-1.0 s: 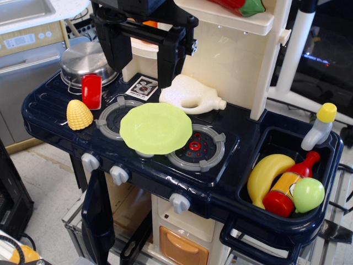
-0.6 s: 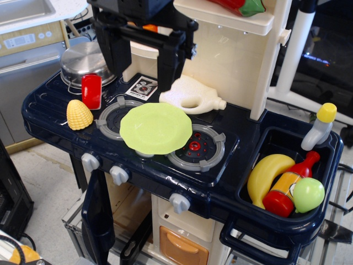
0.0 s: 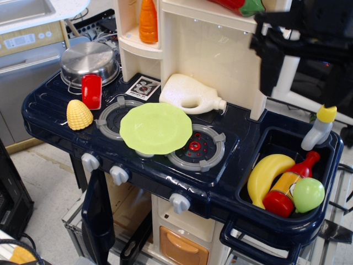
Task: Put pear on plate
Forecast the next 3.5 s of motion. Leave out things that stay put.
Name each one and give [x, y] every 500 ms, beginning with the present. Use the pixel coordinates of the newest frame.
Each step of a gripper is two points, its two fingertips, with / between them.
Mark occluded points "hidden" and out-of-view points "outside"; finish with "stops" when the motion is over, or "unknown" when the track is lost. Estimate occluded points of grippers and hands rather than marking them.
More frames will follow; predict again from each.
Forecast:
green toy pear: [308, 195] [308, 195] [308, 195] [308, 195] [308, 195] [296, 162] [259, 120] [181, 110]
black robot gripper: [267, 95]/[331, 107] [293, 158]/[352, 174] [298, 175]/[352, 190] [287, 183]/[341, 199] [283, 194]/[332, 210] [275, 162]/[320, 177] [240, 120]/[277, 136] [165, 111]/[195, 126]

